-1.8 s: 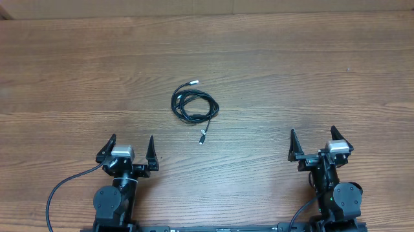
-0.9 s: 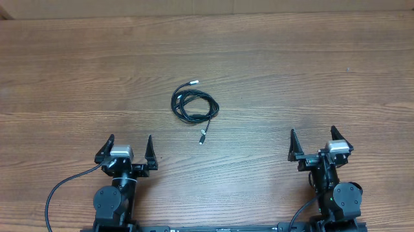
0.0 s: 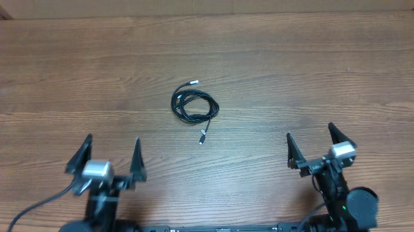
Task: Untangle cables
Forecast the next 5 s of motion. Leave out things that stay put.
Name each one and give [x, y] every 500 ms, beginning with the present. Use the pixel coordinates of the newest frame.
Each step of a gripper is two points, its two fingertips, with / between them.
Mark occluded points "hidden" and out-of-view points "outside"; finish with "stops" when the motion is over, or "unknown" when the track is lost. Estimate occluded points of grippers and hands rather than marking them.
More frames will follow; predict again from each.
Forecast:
coiled black cable bundle: [195, 107] [195, 107] [195, 107] [195, 107] [195, 107] [195, 107] [195, 107] [195, 107] [199, 111] [206, 121] [212, 123]
robot's left gripper: [92, 135]/[136, 138] [79, 130]/[132, 145] [119, 83]/[159, 93] [141, 85]/[173, 84] [165, 92]/[165, 92] [172, 106]/[176, 106] [169, 110]/[180, 109] [173, 115]/[185, 114] [181, 117]/[187, 117] [186, 128]/[191, 129] [187, 127]/[194, 128]
robot's right gripper: [290, 135]/[327, 124] [314, 142]/[361, 126] [301, 109]/[343, 93] [248, 84]/[270, 84] [247, 85]/[249, 86] [232, 97]/[238, 99] [217, 111]/[231, 114] [212, 123]/[220, 124] [210, 127]/[220, 130] [216, 137]/[222, 140] [227, 137]/[227, 137]

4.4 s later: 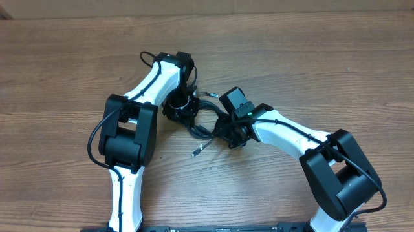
coiled black cable bundle: [205, 121] [211, 123] [216, 125] [221, 130] [224, 136] [223, 133] [224, 129] [225, 125] [226, 124] stops
robot's left gripper: [187, 126]/[190, 126] [188, 127]/[192, 128] [187, 126]/[205, 127] [190, 124]/[208, 124] [185, 133]/[207, 132] [205, 130]/[219, 129] [215, 127]/[215, 127] [220, 127]/[221, 127] [217, 128]/[217, 128] [212, 129]/[212, 129] [215, 120]/[215, 120]
robot's right gripper: [215, 134]/[223, 138] [221, 137]/[221, 137] [237, 139]/[238, 140] [245, 150]/[254, 155] [242, 148]/[254, 153] [237, 146]/[243, 149] [241, 137]/[241, 137] [238, 121]/[238, 121] [245, 112]/[245, 112] [264, 120]/[276, 130] [265, 136]/[271, 140]

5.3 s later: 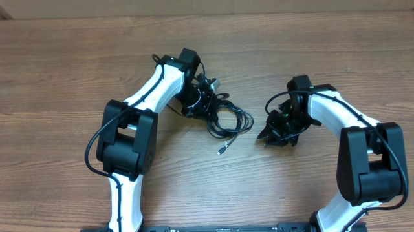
robot's left gripper: [217, 120]/[217, 120] [218, 120]/[219, 120] [212, 126]/[214, 126] [211, 127]/[213, 128] [214, 128]/[215, 128] [214, 128]/[215, 129] [212, 128]/[214, 129] [216, 128]/[219, 128] [219, 130]/[220, 130] [218, 130]/[218, 130] [225, 130]/[225, 130]
robot's right gripper: [259, 139]/[264, 143] [251, 142]/[256, 146] [242, 138]/[245, 141] [245, 123]/[252, 126] [249, 126]/[253, 127] [259, 126]/[266, 127] [244, 125]/[258, 128] [244, 127]/[256, 130] [244, 128]/[252, 130] [247, 115]/[257, 119] [246, 113]/[254, 120]

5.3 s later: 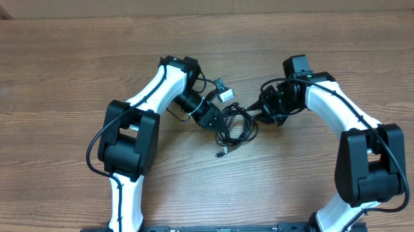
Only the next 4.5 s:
coiled black cable bundle: [236, 126] [236, 121] [236, 120] [229, 121] [227, 122] [227, 122] [224, 119] stops
robot's left gripper: [227, 130]/[227, 130] [230, 123]/[230, 123] [228, 122]/[229, 122] [204, 120]/[224, 122] [204, 108]/[223, 112] [210, 112]/[226, 116] [213, 116]/[213, 116] [222, 109]/[222, 109] stops
robot's right gripper: [248, 112]/[252, 118] [242, 120]/[242, 121] [229, 111]/[237, 119] [234, 116]/[244, 124] [237, 116]/[248, 123] [236, 120]/[248, 127] [231, 116]/[244, 124] [227, 108]/[236, 118] [229, 105]/[235, 112] [227, 106]/[233, 114]

